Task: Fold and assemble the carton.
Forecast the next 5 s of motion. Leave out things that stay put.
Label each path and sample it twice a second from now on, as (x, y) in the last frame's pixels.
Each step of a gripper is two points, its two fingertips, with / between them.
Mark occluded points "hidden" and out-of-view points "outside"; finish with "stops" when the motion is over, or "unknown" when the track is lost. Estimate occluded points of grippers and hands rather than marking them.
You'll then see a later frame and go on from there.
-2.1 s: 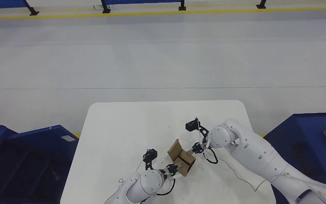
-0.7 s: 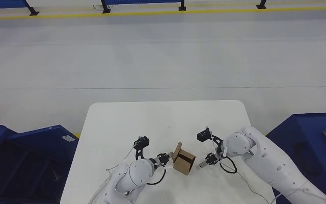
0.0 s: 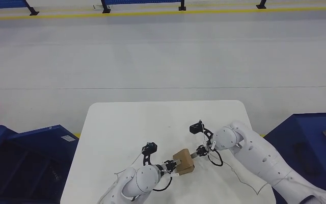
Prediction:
robot's right gripper: (190, 158)/(210, 147) (195, 153)/(212, 147) (193, 155)/(209, 149) (190, 157)/(207, 150) (189, 157)/(206, 150) (188, 158)/(205, 150) (187, 158)/(204, 151) (185, 159)/(203, 151) stops

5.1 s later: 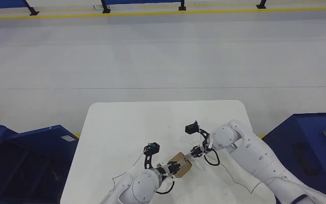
brown cardboard carton: (180, 165) (180, 165) (180, 164) (180, 165) (179, 165) (178, 166) (178, 165) (180, 159) (172, 156) (167, 155) (168, 155)
robot's left gripper: (163, 168)/(187, 160) (164, 166)/(188, 159) (167, 152)/(190, 177) (165, 158)/(183, 184) (167, 155)/(184, 180) (167, 156)/(185, 180) (170, 158)/(182, 175) (172, 155)/(185, 163) (166, 159)/(179, 155) (152, 147)/(164, 152) (178, 154)/(179, 155)
robot's right gripper: (184, 159)/(203, 150) (184, 158)/(203, 149) (187, 143)/(198, 155) (180, 138)/(190, 155) (174, 139)/(185, 155) (171, 142)/(183, 157) (172, 138)/(183, 153) (187, 130)/(189, 145) (187, 134)/(190, 149) (184, 137)/(187, 150) (188, 136)/(189, 150)

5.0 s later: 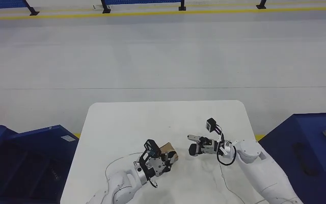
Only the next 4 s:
robot's left gripper: (178, 154)/(179, 155) (173, 148)/(173, 148) (172, 147)/(173, 147) (173, 147)/(173, 147) (173, 146)/(173, 147) (175, 149)/(175, 149) (176, 150)/(176, 150) (174, 143)/(175, 143) (155, 135)/(168, 145)

